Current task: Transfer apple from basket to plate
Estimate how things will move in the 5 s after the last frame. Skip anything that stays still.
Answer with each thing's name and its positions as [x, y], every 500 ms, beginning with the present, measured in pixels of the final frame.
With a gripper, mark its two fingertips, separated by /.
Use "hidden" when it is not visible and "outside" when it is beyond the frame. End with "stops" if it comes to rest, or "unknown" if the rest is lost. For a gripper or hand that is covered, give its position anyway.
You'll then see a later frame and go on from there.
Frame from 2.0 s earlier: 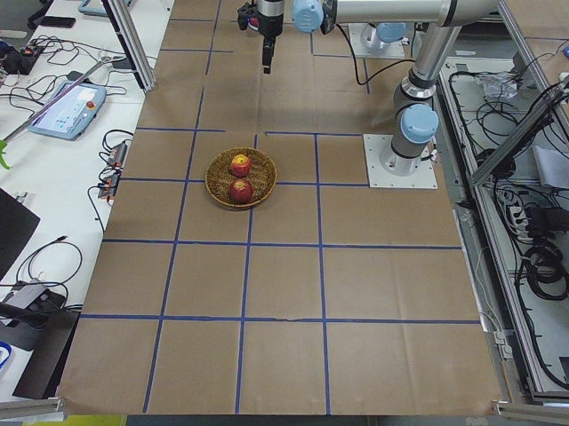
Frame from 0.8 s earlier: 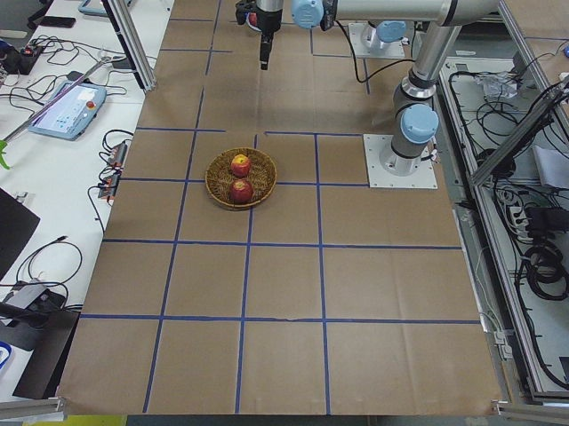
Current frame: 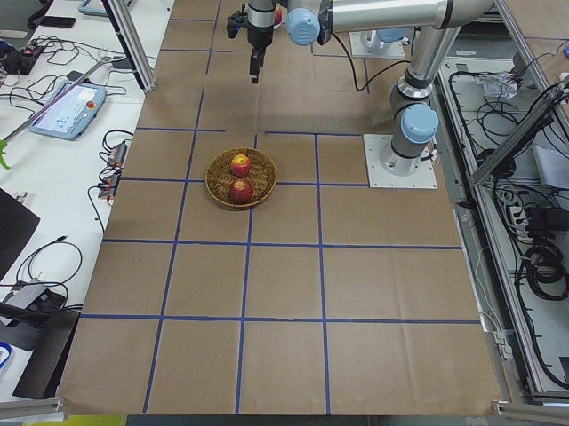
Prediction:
red-yellow apple: [240, 165] [240, 165] [240, 165] [240, 165] [240, 165] [239, 163] [239, 161] [241, 141] [247, 105] [255, 85] [261, 79]
robot's left gripper: [255, 83]/[260, 68] [233, 124]/[242, 107] [227, 152]/[238, 136] [228, 168]/[239, 151] [235, 172]/[245, 155] [237, 174]/[247, 158] [237, 174]/[244, 162] [231, 159]/[237, 149] [237, 120]/[240, 111] [253, 90]/[254, 82] [261, 87]/[262, 79]

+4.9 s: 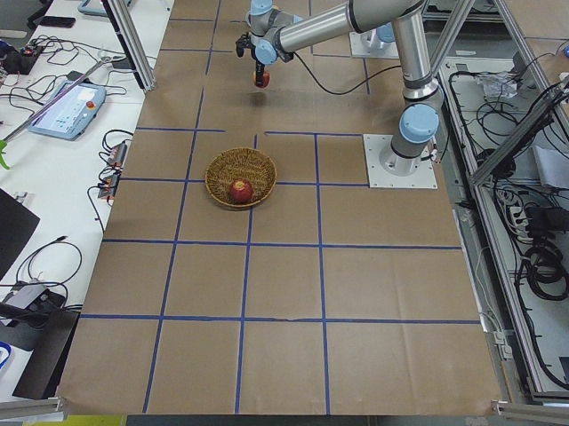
robot's left gripper: [260, 86]/[261, 79] [262, 88]/[263, 81] [262, 88]/[263, 77] [254, 70]/[257, 56] [261, 54]/[266, 39] [286, 46]/[291, 31] [288, 50]/[294, 34] stops
robot's right gripper: outside outside outside outside outside outside [261, 25]/[265, 12] [256, 63]/[260, 50] [261, 82]/[263, 68] [262, 88]/[264, 75] [261, 89]/[263, 79]

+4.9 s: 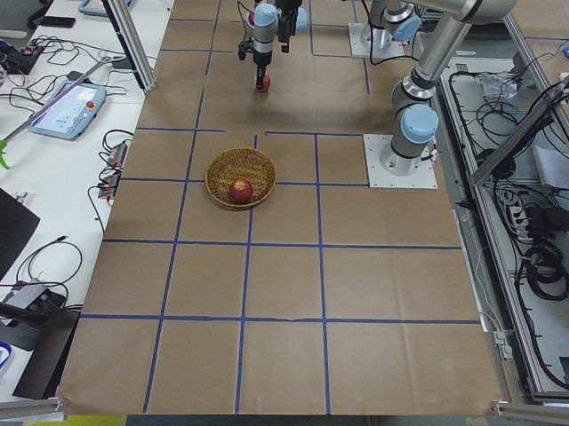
red-yellow apple: [262, 83] hidden hidden hidden hidden [264, 1] stops
robot's right gripper: [261, 89]/[263, 79] [254, 77]/[256, 69] [249, 34]/[250, 26] outside outside [264, 5]/outside [265, 7]/[263, 1] [264, 2]/outside outside outside outside

